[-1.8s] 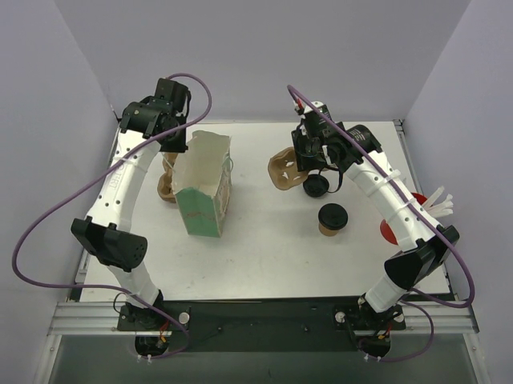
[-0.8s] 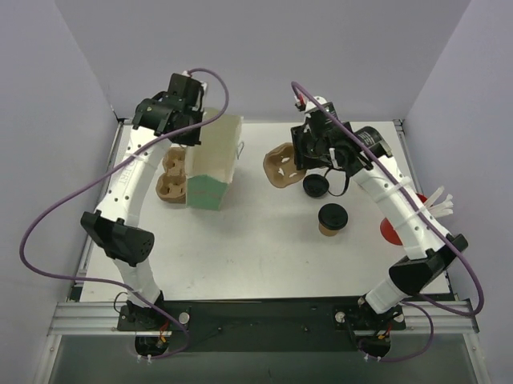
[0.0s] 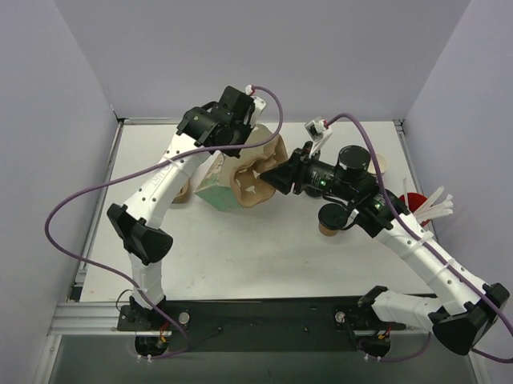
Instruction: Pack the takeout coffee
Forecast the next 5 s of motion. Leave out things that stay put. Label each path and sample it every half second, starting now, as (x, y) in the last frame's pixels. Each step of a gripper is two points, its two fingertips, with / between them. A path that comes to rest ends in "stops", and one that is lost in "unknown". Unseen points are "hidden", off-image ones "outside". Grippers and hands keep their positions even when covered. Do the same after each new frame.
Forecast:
green and white paper bag: (236, 168) (238, 173) (242, 181) (247, 189) (247, 192) (245, 201) (251, 195) (253, 198) (252, 205) (251, 193) (258, 192)
brown pulp cup carrier: (259, 171) (245, 170) (247, 179) (250, 188) (252, 192) (256, 197) (261, 192) (261, 194) (257, 198) (256, 190) (261, 189)
left gripper: (231, 156)/(235, 158) (224, 159)/(228, 161) (228, 164)/(232, 166) (232, 170)/(236, 170) (239, 170)/(242, 169) (237, 177)/(240, 175) (243, 169)/(245, 166) (242, 173)/(244, 170) (236, 182)/(239, 180) (236, 174)/(239, 171) (240, 179)/(243, 177)
right gripper: (261, 174)/(262, 178) (245, 174)/(247, 178) (249, 181)/(251, 185) (252, 188)/(255, 192) (249, 188)/(253, 192) (251, 197)/(255, 199) (254, 194)/(258, 196) (254, 199)/(258, 201) (251, 207)/(255, 209) (248, 201)/(252, 204) (253, 200)/(256, 204)

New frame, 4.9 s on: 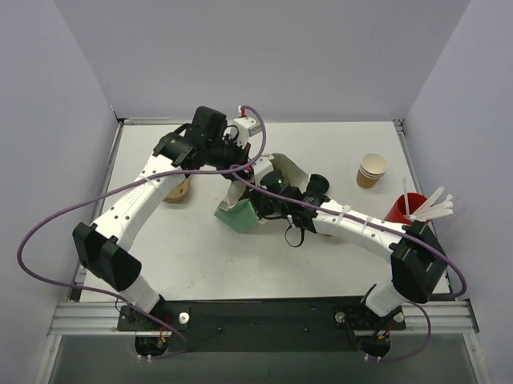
green and white paper bag: (258, 193) (258, 186) (259, 184) (258, 189) (253, 197) (250, 198) (247, 199) (246, 199) (246, 198) (248, 198) (251, 196)
brown pulp cup carrier: (261, 190) (256, 185) (255, 187) (256, 195) (255, 202) (253, 203) stops
left gripper: (240, 179)/(244, 178) (236, 174)/(239, 172) (232, 171)/(235, 168) (230, 172)/(233, 170) (229, 177)/(231, 174) (226, 176)/(228, 173) (224, 176)/(226, 173) (224, 176)/(226, 173) (225, 176)/(227, 173) (229, 178)/(232, 174) (232, 178)/(234, 175)
right gripper: (253, 201)/(256, 205) (251, 195)/(254, 199) (250, 192)/(253, 196) (250, 196)/(253, 200) (249, 204)/(253, 207) (246, 205)/(251, 208) (244, 206)/(249, 210) (239, 204)/(252, 213) (236, 202)/(253, 211) (245, 197)/(260, 195) (272, 190)/(284, 189)

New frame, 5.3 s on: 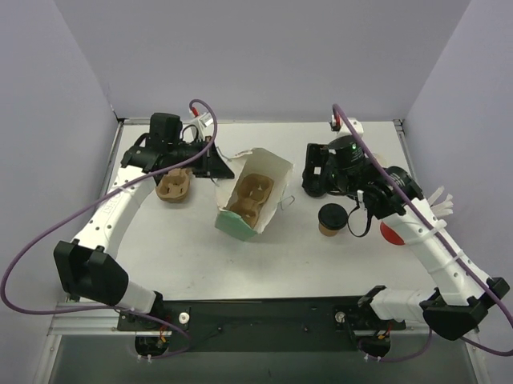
left gripper: (232, 178)/(235, 175) (239, 188)/(241, 185) (240, 187)/(243, 184) (242, 185)/(245, 182) (242, 184)/(245, 181) (241, 183)/(244, 180) (241, 180)/(243, 177) (241, 178)/(243, 175) (243, 175)/(245, 172) (243, 171)/(245, 168) (239, 169)/(241, 166)
right gripper: (304, 185)/(314, 194) (311, 204)/(329, 206) (315, 202)/(334, 204) (286, 202)/(307, 207) (271, 205)/(287, 212) (270, 208)/(284, 213) (270, 206)/(281, 212) (269, 203)/(277, 209) (268, 195)/(274, 198) (269, 187)/(274, 188) (269, 181)/(274, 183)

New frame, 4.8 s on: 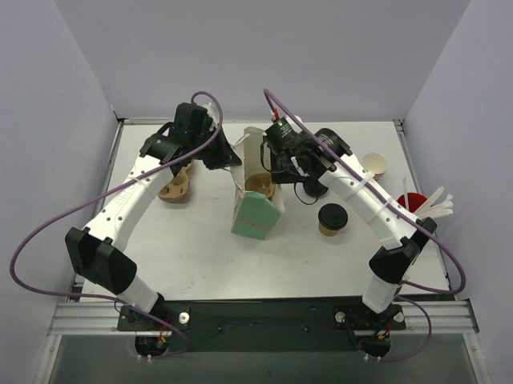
green and white paper bag: (258, 186) (260, 194) (255, 188) (249, 181) (245, 176) (247, 179) (247, 174) (247, 176) (250, 182) (253, 185) (253, 186)
brown pulp cup carrier: (259, 196) (260, 202) (255, 193) (250, 184) (246, 176) (248, 174) (248, 168) (248, 173) (250, 181) (253, 183) (253, 185)
left gripper: (240, 166)/(242, 162) (236, 176)/(239, 173) (233, 171)/(236, 168) (230, 166)/(233, 163) (228, 163)/(230, 159) (230, 164)/(233, 161) (231, 159)/(234, 156) (233, 160)/(235, 157) (235, 166)/(237, 163) stops
right gripper: (273, 182)/(277, 183) (263, 180)/(269, 182) (262, 187)/(268, 189) (261, 195)/(267, 196) (261, 202)/(268, 204) (263, 212)/(280, 212) (288, 203)/(307, 207) (316, 197)/(337, 206) (315, 208)/(345, 215) (316, 212)/(348, 219) (317, 214)/(348, 221)

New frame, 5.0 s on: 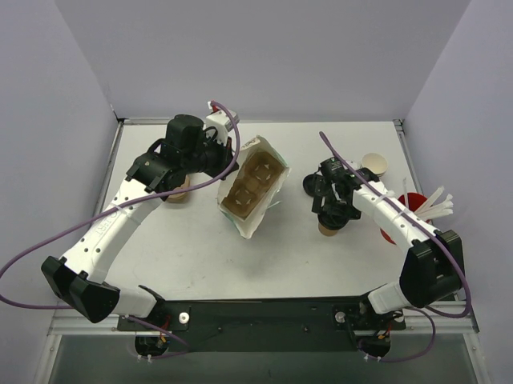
green and white paper bag: (252, 186) (253, 187) (254, 186) (259, 188) (271, 191) (281, 193) (290, 195) (294, 197) (294, 198) (288, 199) (287, 200)
brown pulp cup carrier: (252, 185) (253, 186) (253, 186) (255, 189) (266, 193) (276, 196) (287, 198) (292, 201) (293, 203) (287, 206) (285, 207)
coffee cup with black lid: (332, 219) (332, 219) (333, 218) (337, 209) (350, 173) (329, 173) (307, 173) (300, 179) (299, 189) (291, 197) (286, 203)
left gripper: (236, 169)/(239, 166) (237, 170)/(239, 166) (238, 169)/(240, 166) (243, 170)/(245, 167) (258, 173)/(261, 170) (267, 176)/(270, 173) (276, 178)/(279, 176) (279, 182)/(282, 179) (278, 185)/(281, 182) (269, 188)/(271, 185) (264, 184)/(267, 181)
right gripper: (317, 214)/(348, 222) (318, 214)/(346, 222) (319, 214)/(347, 221) (325, 204)/(351, 212) (350, 160)/(353, 189) (330, 158)/(332, 189) (310, 158)/(311, 189) (297, 167)/(305, 192) (287, 183)/(309, 196) (277, 193)/(301, 201) (273, 203)/(299, 207)

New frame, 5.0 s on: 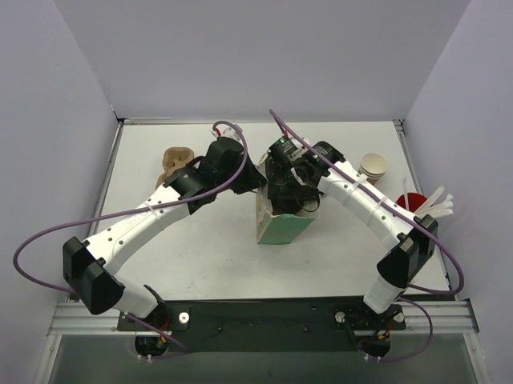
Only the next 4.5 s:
right gripper: (273, 202)/(299, 207) (271, 206)/(297, 210) (270, 208)/(296, 211) (270, 209)/(297, 212) (270, 210)/(297, 213) (269, 213)/(297, 216) (270, 216)/(297, 219) stops

